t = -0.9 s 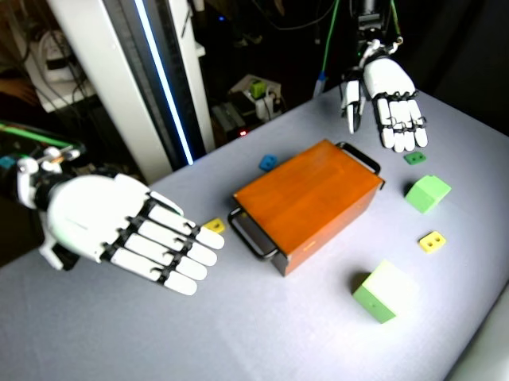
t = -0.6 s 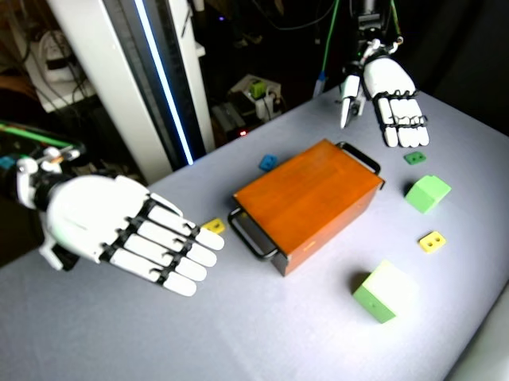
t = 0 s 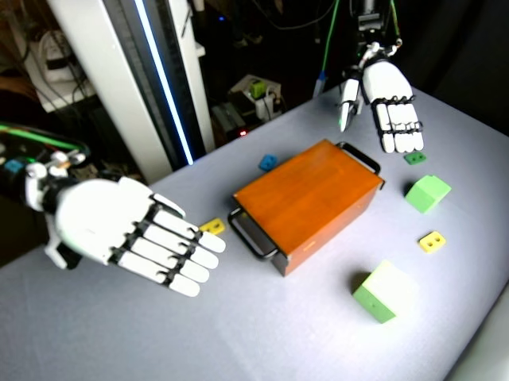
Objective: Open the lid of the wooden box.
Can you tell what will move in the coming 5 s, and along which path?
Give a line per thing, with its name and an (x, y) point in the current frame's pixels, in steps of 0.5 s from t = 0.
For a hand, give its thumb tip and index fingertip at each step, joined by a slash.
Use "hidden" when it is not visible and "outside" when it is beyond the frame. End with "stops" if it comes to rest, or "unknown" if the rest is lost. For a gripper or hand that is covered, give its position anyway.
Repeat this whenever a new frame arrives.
wooden box lid with black handles: (308, 198) (308, 198) (308, 198) (308, 198) (308, 198) (309, 196) (316, 195) (333, 198) (348, 216) (361, 239) (375, 261)
left robot hand: (185, 216)/(224, 247) (185, 222)/(225, 252) (194, 222)/(236, 251) (202, 222)/(243, 252) (209, 221)/(249, 252) (210, 216)/(248, 247) (211, 206)/(255, 233) (216, 202)/(260, 225) (212, 206)/(268, 231) (205, 212)/(278, 240) (199, 218)/(287, 248)
right robot hand: (342, 130)/(389, 152) (339, 133)/(380, 157) (329, 133)/(367, 162) (327, 134)/(363, 163) (324, 135)/(360, 164) (324, 134)/(360, 160) (323, 126)/(362, 146) (330, 123)/(371, 138) (341, 127)/(387, 140) (353, 132)/(405, 142) (364, 137)/(423, 145)

